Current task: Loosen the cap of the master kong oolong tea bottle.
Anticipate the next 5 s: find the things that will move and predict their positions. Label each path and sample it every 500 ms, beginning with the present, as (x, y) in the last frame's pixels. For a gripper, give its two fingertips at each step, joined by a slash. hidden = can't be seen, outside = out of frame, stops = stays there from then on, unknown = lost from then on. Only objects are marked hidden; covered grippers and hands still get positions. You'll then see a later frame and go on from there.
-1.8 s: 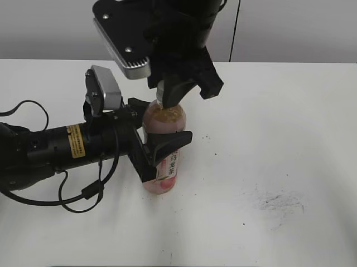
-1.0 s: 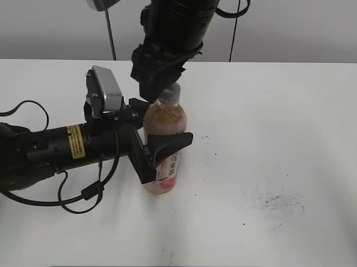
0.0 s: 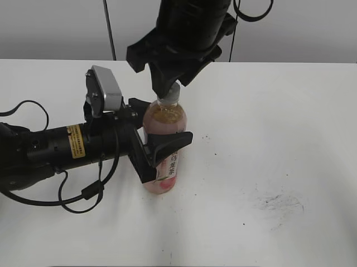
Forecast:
white bottle cap: (168, 91) (167, 90) (166, 89) (166, 89) (166, 89) (166, 89) (164, 90) (162, 92) stops
robot's right gripper: (162, 91)/(181, 81) (161, 86)/(179, 76) (147, 76)/(171, 68) (149, 78)/(183, 68) (156, 88)/(187, 79) (154, 96)/(181, 88) (160, 96)/(174, 89) (163, 101)/(163, 87) (169, 101)/(158, 87) (173, 96)/(155, 88) (176, 97)/(160, 83)

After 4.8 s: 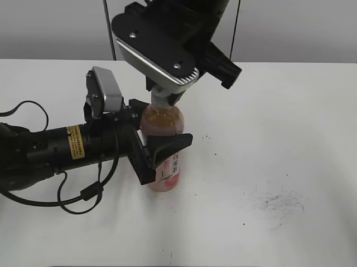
robot's right gripper: (175, 97)/(158, 85) (188, 100)/(170, 72) (172, 85)/(181, 57) (145, 90)/(175, 77) (155, 96)/(188, 86) (145, 86)/(176, 77) (146, 96)/(175, 87) (153, 95)/(168, 88) (158, 97)/(162, 84) (167, 98)/(154, 84) (169, 94)/(150, 87)

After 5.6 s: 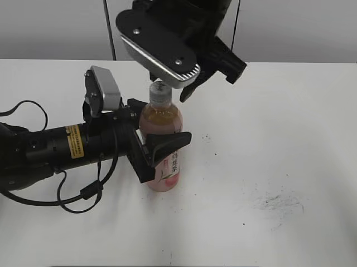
robot's right gripper: (183, 94)/(158, 78) (168, 92)/(165, 65) (143, 82)/(171, 72) (144, 78)/(177, 76) (144, 88)/(175, 86) (152, 94)/(169, 90) (162, 98)/(160, 83) (168, 95)/(151, 85) (168, 91)/(149, 85) (168, 92)/(148, 82) (169, 102)/(145, 71)

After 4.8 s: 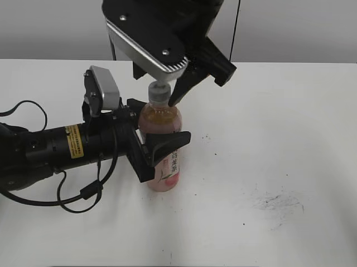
white bottle cap: (160, 91) (160, 91) (160, 91) (160, 91) (160, 90) (160, 90) (159, 90) (159, 90) (159, 89) (157, 82) (177, 81)
robot's right gripper: (172, 98)/(142, 75) (155, 90)/(160, 59) (140, 71)/(175, 61) (141, 83)/(174, 75) (146, 92)/(169, 86) (151, 93)/(164, 85) (159, 97)/(153, 82) (165, 95)/(147, 86) (166, 91)/(146, 87) (166, 87)/(147, 85) (166, 75)/(147, 71)

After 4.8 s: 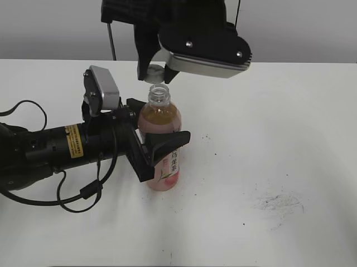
white bottle cap: (155, 74) (202, 88) (249, 102) (269, 128) (272, 160) (269, 172) stops
robot's left gripper: (176, 115)/(187, 133) (176, 115)/(187, 133) (176, 115)/(187, 133) (176, 114)/(187, 133) (176, 114)/(187, 133) (176, 114)/(187, 133) (175, 113)/(187, 134) (173, 110)/(188, 134) (166, 76)/(184, 98) (137, 18)/(162, 36) (79, 17)/(110, 36)
robot's right gripper: (162, 75)/(143, 73) (189, 66)/(172, 58) (253, 95)/(247, 83) (279, 145)/(283, 136) (268, 165)/(275, 157) (257, 183)/(274, 169) (261, 144)/(288, 135) (271, 123)/(300, 114) (272, 125)/(302, 117) (296, 147)/(325, 135) (343, 118)/outside

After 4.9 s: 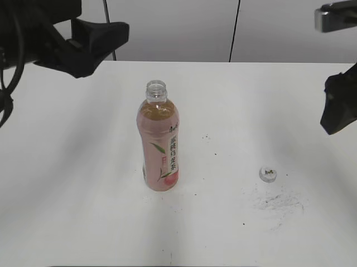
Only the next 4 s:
robot's left gripper: (88, 5)/(119, 24) (27, 60)/(63, 71) outside outside stops
robot's right gripper: (331, 131)/outside outside outside stops

